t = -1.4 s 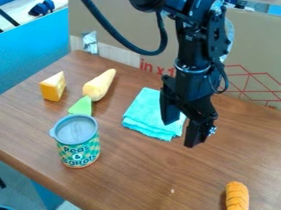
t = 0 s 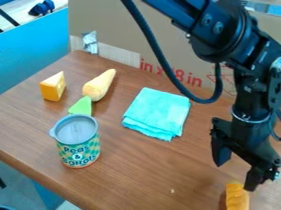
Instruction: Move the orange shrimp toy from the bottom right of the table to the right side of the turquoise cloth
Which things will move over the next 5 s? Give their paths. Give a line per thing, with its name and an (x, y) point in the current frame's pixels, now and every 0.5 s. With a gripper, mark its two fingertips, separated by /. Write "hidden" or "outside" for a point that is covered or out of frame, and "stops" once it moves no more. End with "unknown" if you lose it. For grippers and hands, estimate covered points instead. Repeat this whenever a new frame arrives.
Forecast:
orange shrimp toy: (238, 203) (235, 205) (236, 207) (239, 208) (241, 208) (240, 200) (238, 158) (239, 134) (239, 130) (236, 135) (236, 135)
black robot gripper: (221, 164)/(249, 189) (228, 176)/(257, 202) (230, 186)/(259, 208) (230, 195)/(257, 208) (235, 204)/(259, 208) (238, 197)/(256, 201) (244, 144)/(258, 157) (246, 117)/(258, 131) (244, 116)/(257, 129) (239, 123)/(255, 139) (232, 116)/(250, 135)

